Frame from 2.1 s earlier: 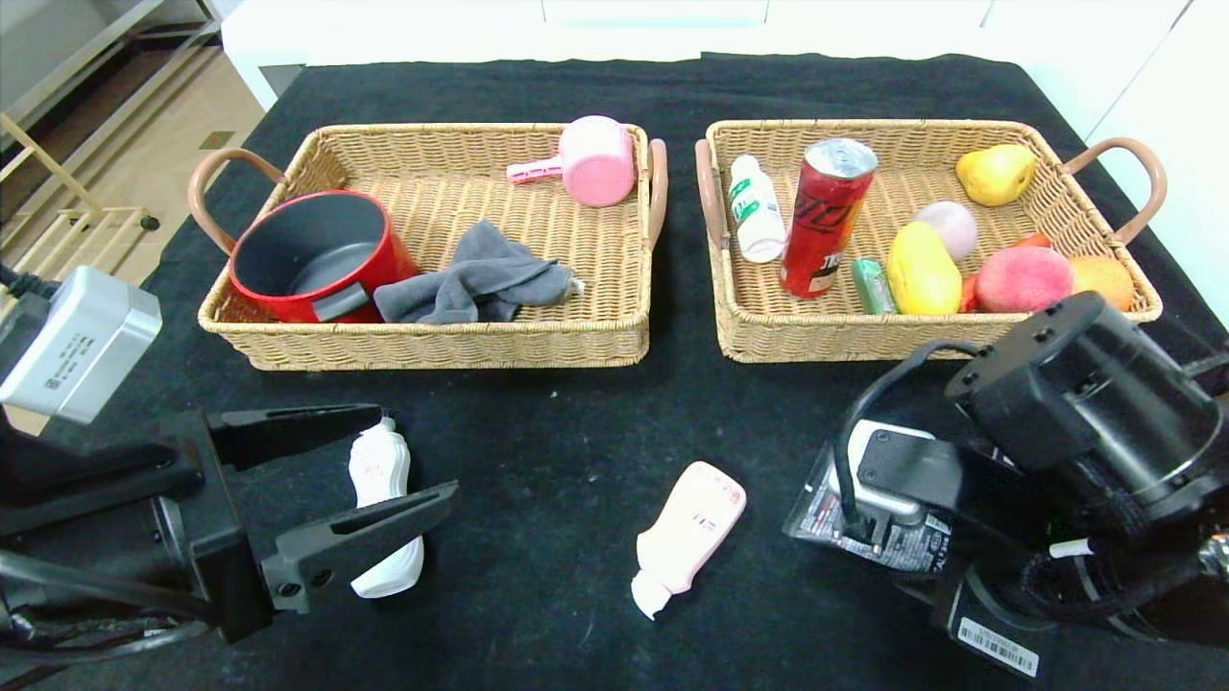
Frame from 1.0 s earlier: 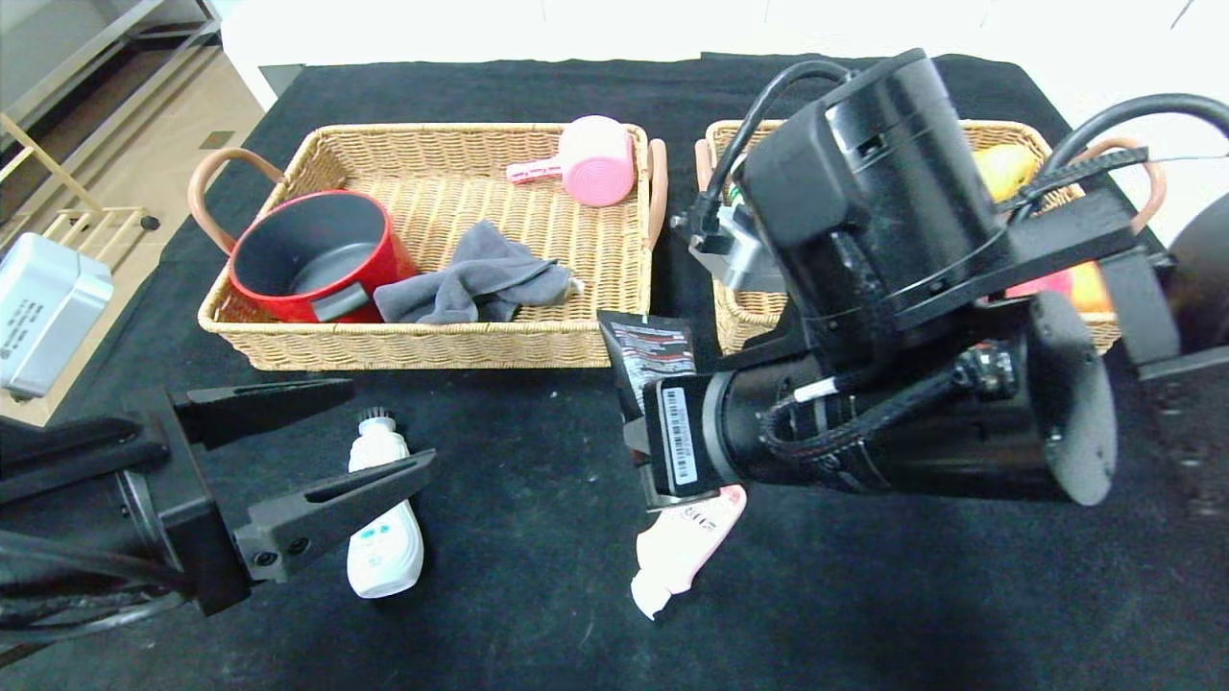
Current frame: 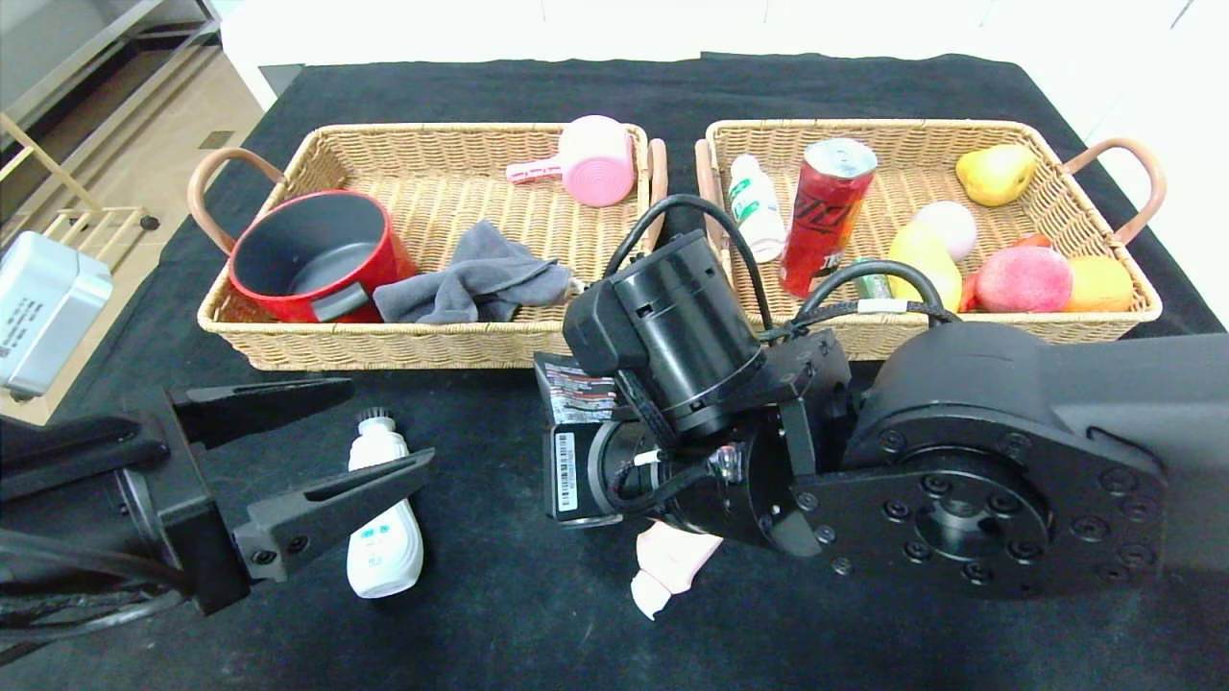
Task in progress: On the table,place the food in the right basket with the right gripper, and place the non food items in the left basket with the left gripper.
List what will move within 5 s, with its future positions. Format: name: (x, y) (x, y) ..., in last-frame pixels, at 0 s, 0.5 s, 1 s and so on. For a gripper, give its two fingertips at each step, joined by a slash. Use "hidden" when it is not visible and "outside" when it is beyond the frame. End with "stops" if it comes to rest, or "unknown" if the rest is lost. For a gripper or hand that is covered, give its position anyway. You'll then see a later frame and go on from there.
black tube: (582, 434) (579, 442) (570, 463) stops
left gripper: (353, 384)/(434, 455) (355, 386)/(436, 457) (356, 386)/(436, 457) (357, 388)/(438, 457) (360, 393)/(442, 462) (364, 399)/(445, 468) (349, 392)/(436, 465) (333, 384)/(427, 462) (304, 393)/(408, 467) (268, 411)/(382, 477) (276, 426)/(386, 480)
right gripper: (603, 457)/(549, 464) (605, 460)/(544, 469) (617, 450)/(531, 475) (636, 426)/(543, 492) (764, 443)/(664, 531) (926, 444)/(870, 585) (988, 481)/(950, 630) (1051, 518)/(1030, 676) (1098, 502)/(1072, 651) (1138, 459)/(1097, 592) (1151, 441)/(1102, 564)

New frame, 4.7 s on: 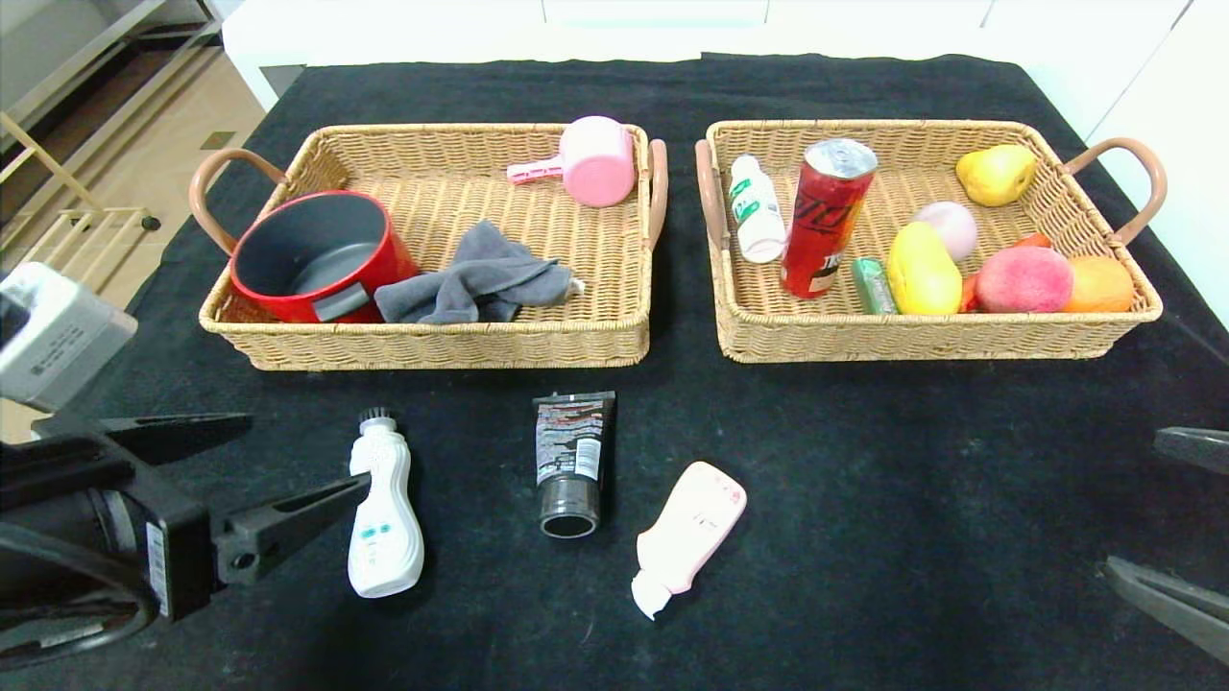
white bottle with brush tip: (384, 509) (384, 509) (384, 509) (384, 509) (384, 509) (384, 509) (380, 512) (375, 515) (371, 518) (349, 461) (346, 370)
left gripper: (252, 418)/(371, 482) (297, 432)/(399, 478) (342, 445)/(426, 474) (346, 467)/(440, 494) (346, 476)/(440, 497) (346, 490)/(431, 510) (347, 493)/(425, 510) (348, 495)/(420, 509) (350, 497)/(415, 509) (339, 416)/(393, 428) (340, 322)/(390, 333)
right gripper: (1156, 440)/(1108, 564) (1146, 441)/(1097, 563) (1137, 443)/(1087, 562) (1133, 447)/(1083, 564) (1131, 447)/(1081, 564) (1129, 447)/(1079, 563) (1124, 450)/(1074, 565) (1119, 452)/(1069, 567) (1114, 455)/(1064, 570) (1107, 459)/(1058, 574) (1104, 460)/(1056, 576)

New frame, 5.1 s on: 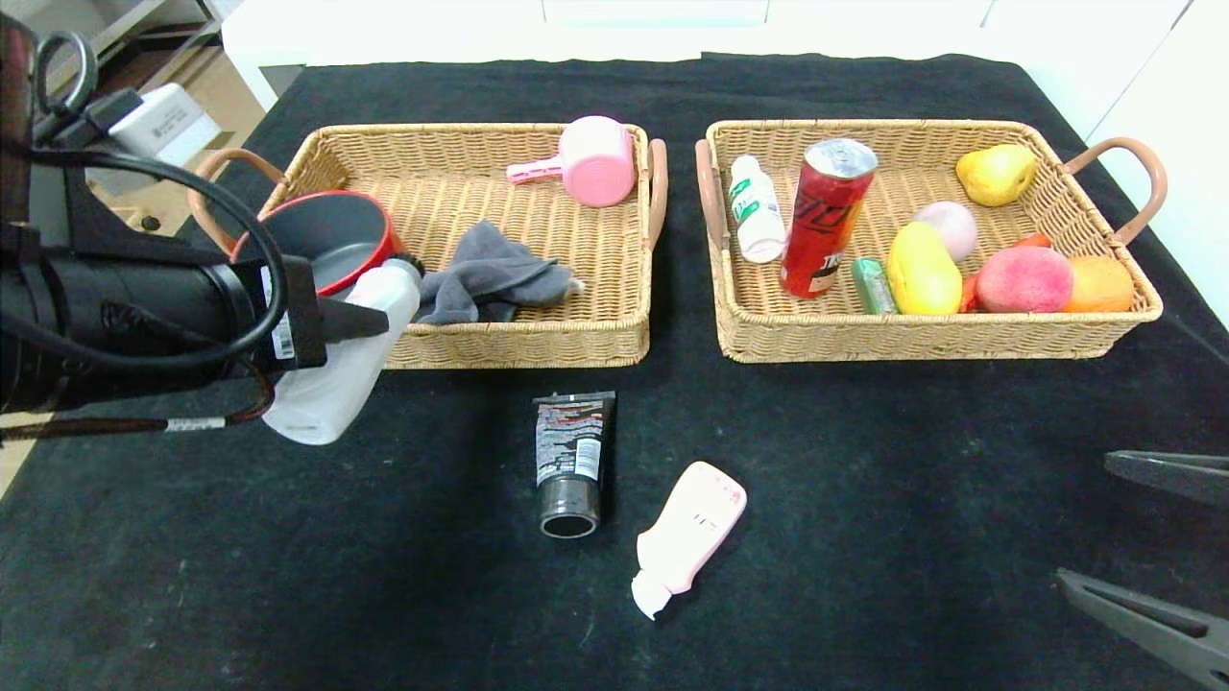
white bottle with brush tip: (346, 357) (401, 250) (448, 218) (493, 243) (576, 288) stops
left gripper: (340, 309)/(390, 321) (389, 211)/(435, 222) (429, 192)/(474, 199) (453, 207)/(501, 215) (446, 198)/(516, 218) (460, 238)/(535, 266) (501, 324)/(584, 353) (532, 407)/(620, 430) (533, 439)/(624, 460) (534, 458)/(626, 477) (536, 468)/(621, 486)

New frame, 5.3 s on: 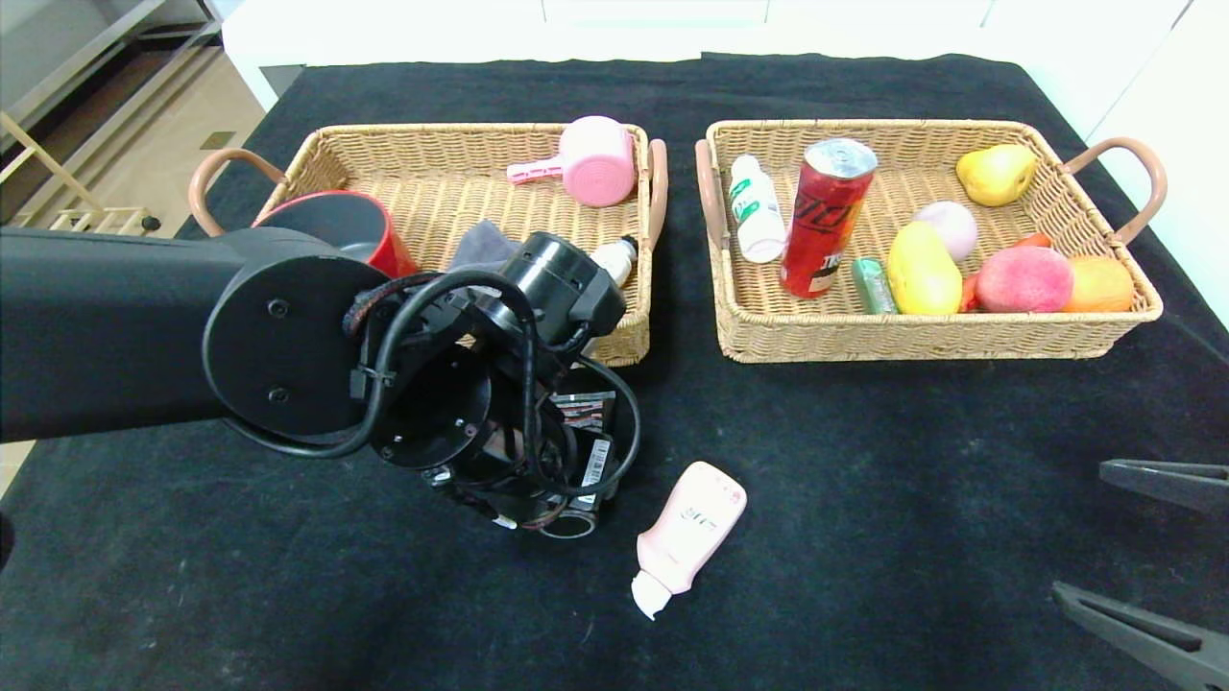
black tube: (570, 463) (567, 457) (565, 457) (563, 457) (546, 430) (528, 373) (518, 291) (519, 226) (526, 199) (535, 201) (545, 221)
left gripper: (538, 470)/(614, 486) (543, 468)/(600, 482) (542, 469)/(597, 483) (540, 470)/(595, 484) (523, 440)/(581, 453) (505, 382)/(566, 396) (495, 298)/(556, 313) (497, 234)/(556, 246) (502, 207)/(560, 216) (511, 206)/(571, 215) (523, 213)/(591, 228)

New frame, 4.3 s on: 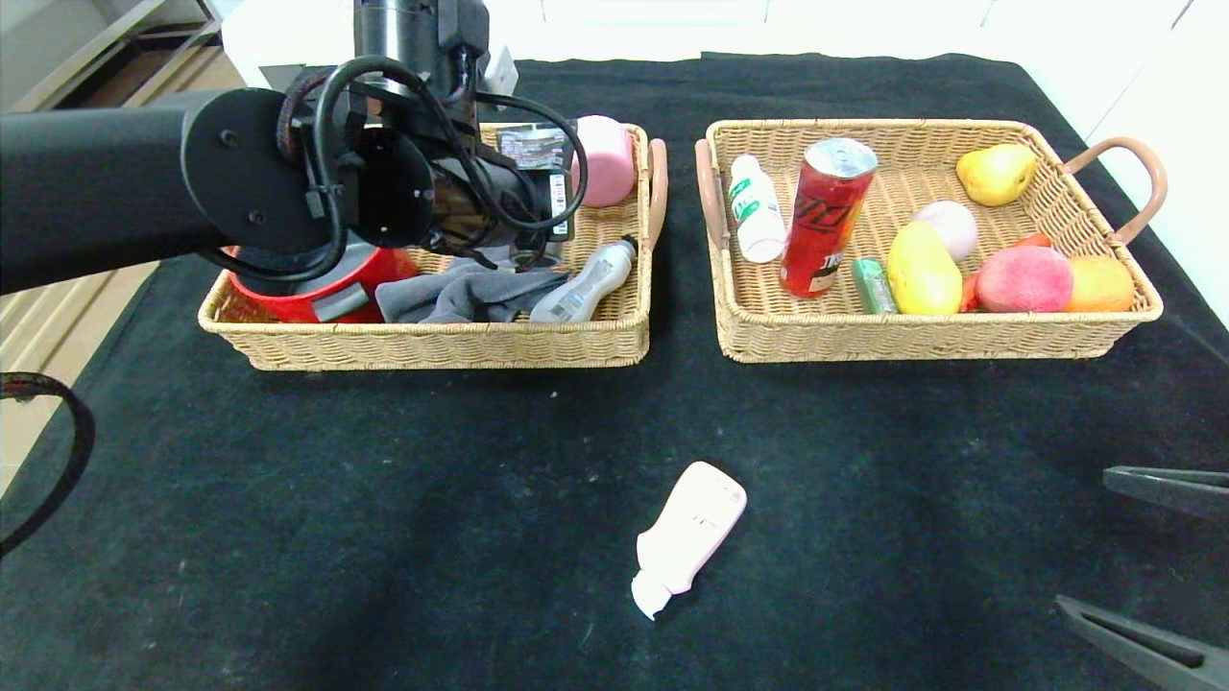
black tube: (532, 194) (542, 214) (551, 235) (559, 251) hidden (559, 251) stops
left gripper: (507, 203)/(565, 211) (519, 211)/(584, 224) (530, 219)/(604, 236) (552, 246)/(634, 269) (609, 353)/(694, 381) (654, 440)/(737, 470) (675, 503)/(763, 539) (679, 527)/(768, 565) (680, 538)/(765, 575) (682, 545)/(741, 572) (682, 545)/(738, 572)
right gripper: (1104, 476)/(1056, 601) (1105, 476)/(1057, 601) (1106, 476)/(1058, 601) (1108, 476)/(1059, 601) (1115, 473)/(1066, 603) (1127, 469)/(1077, 600) stops

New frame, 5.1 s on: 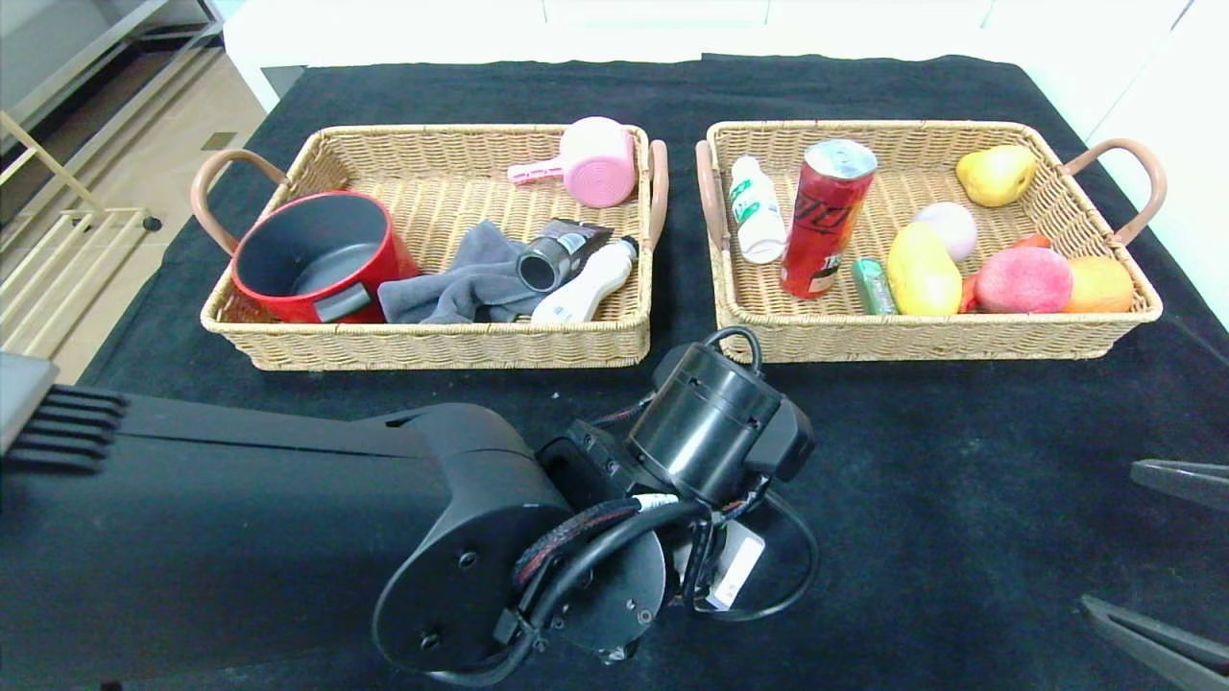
pink bottle: (688, 536) (685, 530) (679, 516) (643, 440) (584, 359) (513, 277) (478, 222) (480, 206) (491, 225) (501, 254) (508, 250)
left gripper: (682, 545)/(737, 572) (679, 538)/(734, 565) (671, 520)/(726, 546) (632, 430)/(688, 454) (571, 337)/(627, 357) (495, 249)/(553, 262) (459, 195)/(516, 204) (461, 185)/(516, 194) (464, 201)/(526, 210) (457, 203)/(537, 217) (455, 198)/(543, 215)

